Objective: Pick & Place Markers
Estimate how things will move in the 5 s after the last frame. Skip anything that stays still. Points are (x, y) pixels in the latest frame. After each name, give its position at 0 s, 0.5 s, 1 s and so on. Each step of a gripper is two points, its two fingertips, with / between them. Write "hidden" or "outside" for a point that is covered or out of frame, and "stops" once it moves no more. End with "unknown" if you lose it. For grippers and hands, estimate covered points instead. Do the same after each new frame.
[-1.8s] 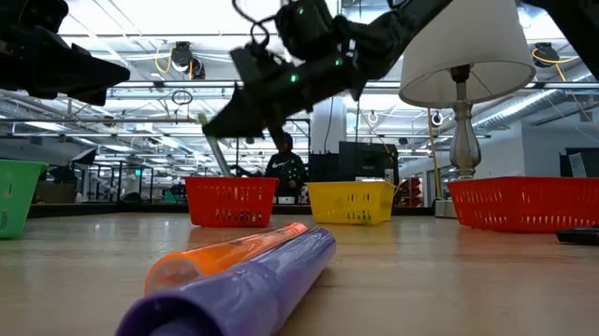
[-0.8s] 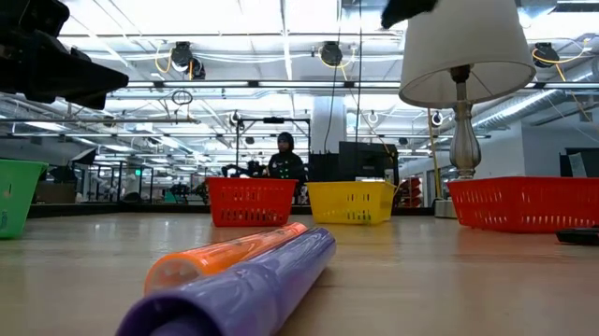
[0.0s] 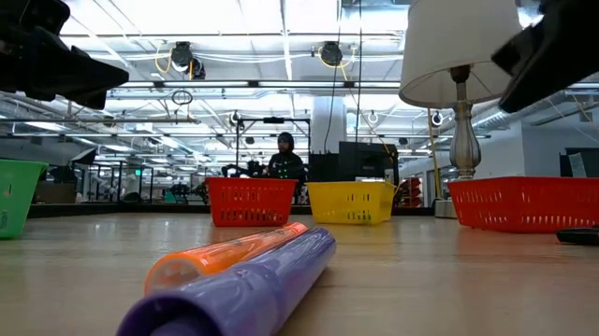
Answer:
robot's left gripper: (127, 72)/(124, 71) (127, 73)/(124, 71) (129, 52)/(125, 49) (129, 52)/(125, 49) (129, 52)/(125, 49) (129, 52)/(125, 49) (129, 52)/(125, 50) (128, 68)/(124, 66) stops
robot's right gripper: (508, 101)/(508, 102) outside outside outside outside outside (545, 98)/(544, 97) (565, 179)/(562, 178) (554, 142)/(541, 140) outside outside

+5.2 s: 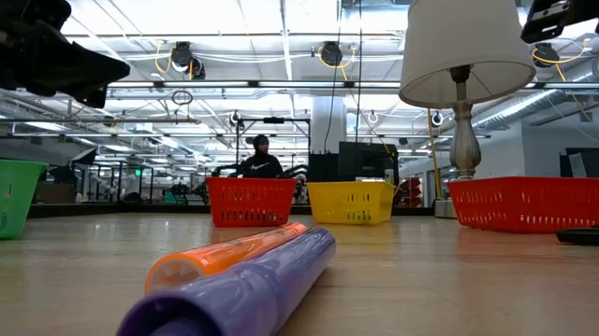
orange highlighter: (221, 259) (221, 259) (221, 259) (221, 259) (220, 259) (193, 255) (89, 230) (66, 223) stops
purple Sharpie highlighter: (238, 294) (238, 294) (238, 294) (238, 294) (245, 296) (304, 304) (445, 310) (338, 307) (366, 307) (443, 309) (446, 309)
robot's left gripper: (128, 65)/(125, 63) (151, 39)/(151, 38) (266, 28)/(266, 26) (282, 207)/(310, 191) (270, 235)/(312, 220) (247, 268)/(279, 269) (243, 274)/(243, 274) (212, 183)/(212, 184) (137, 136)/(111, 136) (113, 176)/(77, 179) (130, 191)/(86, 192)

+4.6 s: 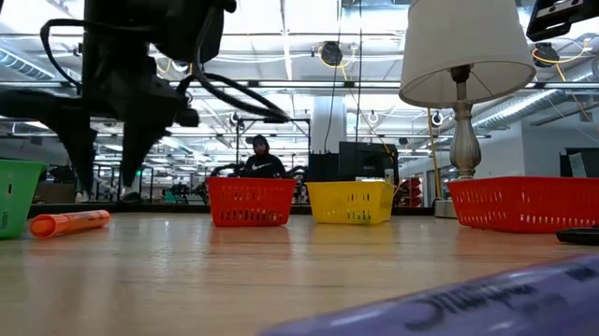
orange highlighter: (68, 223) (69, 223) (70, 223) (70, 223) (111, 184) (144, 152) hidden hidden hidden hidden hidden
purple Sharpie highlighter: (459, 309) (443, 309) (427, 310) (412, 310) (407, 310) (401, 310) (394, 309) (392, 309) (391, 309) (386, 309) (402, 310)
green plastic basket: (16, 197) (14, 195) (12, 193) (10, 190) (8, 188) stops
robot's left gripper: (124, 187)/(86, 191) (128, 194)/(84, 194) (117, 225)/(71, 227) (120, 230)/(83, 232) (118, 227)/(107, 228) (110, 137)/(99, 138) outside outside outside (79, 50)/(37, 51) outside

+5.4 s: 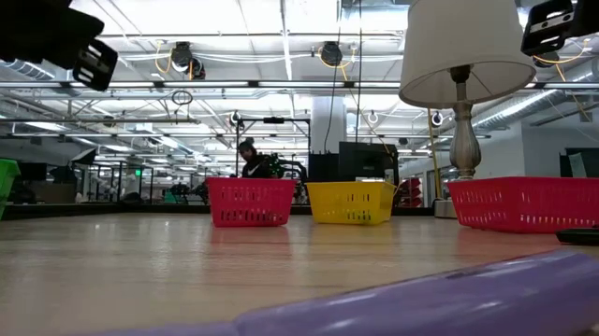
robot's left gripper: (101, 21)/(100, 20) (130, 55)/(129, 54) (143, 51)/(142, 50) (144, 35)/(142, 31) (140, 45)/(136, 41) stops
robot's right gripper: outside (519, 7)/(519, 7) outside outside outside/(386, 62) outside/(555, 151) outside/(596, 209) outside outside outside outside

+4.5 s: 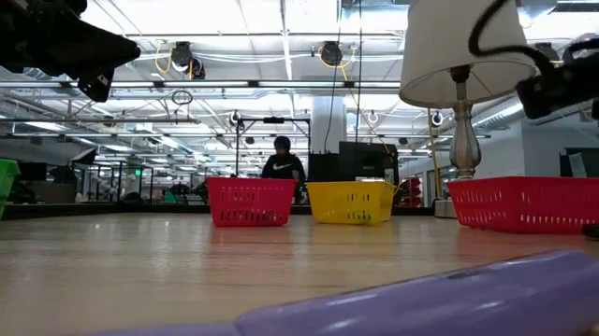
purple Sharpie highlighter: (402, 310) (402, 310) (402, 310) (402, 310) (402, 310) (402, 310) (402, 310) (402, 310) (399, 310) (375, 309) (287, 302)
gray marker with black cap: hidden hidden (582, 184) (514, 89) (534, 164) hidden hidden hidden hidden hidden hidden
robot's left gripper: (140, 49)/(136, 44) (140, 49)/(136, 44) (140, 49)/(136, 44) (140, 49)/(136, 44) (140, 49)/(136, 44) (140, 49)/(136, 44) (142, 50)/(138, 46) (155, 68)/(154, 65) outside (462, 104)/(519, 52) (350, 281)/(430, 296)
robot's right gripper: outside outside outside (509, 91)/(508, 91) (533, 166)/(530, 165) (488, 67)/(476, 80) outside outside stops

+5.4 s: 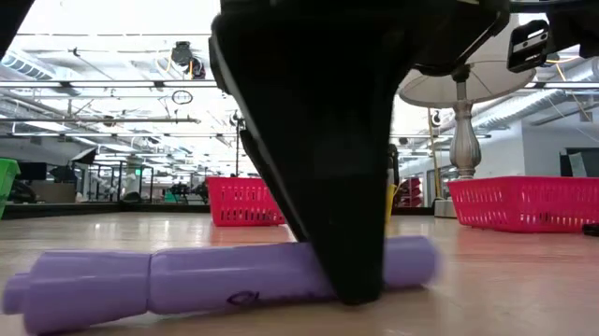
purple Sharpie highlighter: (218, 278) (224, 238) (120, 47) hidden hidden hidden hidden hidden hidden hidden hidden
robot's left gripper: (298, 297)/(303, 318) (291, 275)/(288, 281) (183, 35)/(176, 32) outside outside (4, 135)/outside outside (139, 36)/(139, 36) (144, 104)/(144, 104) (150, 105)/(149, 105) (150, 106)/(149, 104)
robot's right gripper: outside outside outside outside outside outside outside outside outside (476, 7)/(476, 7) (562, 140)/(562, 140)

